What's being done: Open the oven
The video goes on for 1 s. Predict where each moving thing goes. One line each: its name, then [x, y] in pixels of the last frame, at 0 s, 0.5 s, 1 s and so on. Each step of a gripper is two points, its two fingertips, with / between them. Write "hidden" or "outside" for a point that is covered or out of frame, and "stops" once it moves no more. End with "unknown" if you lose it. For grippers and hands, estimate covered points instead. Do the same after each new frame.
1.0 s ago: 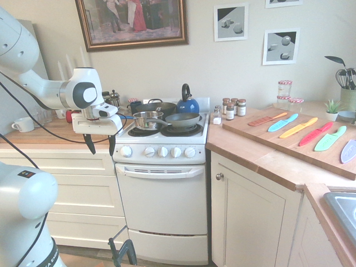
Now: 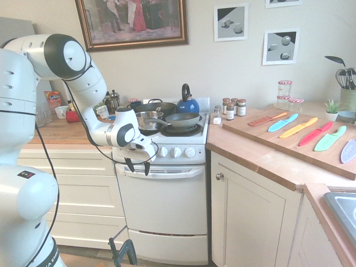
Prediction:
robot gripper: [133, 172]/[146, 175] [137, 172]/[151, 174] [146, 179]/[164, 179]

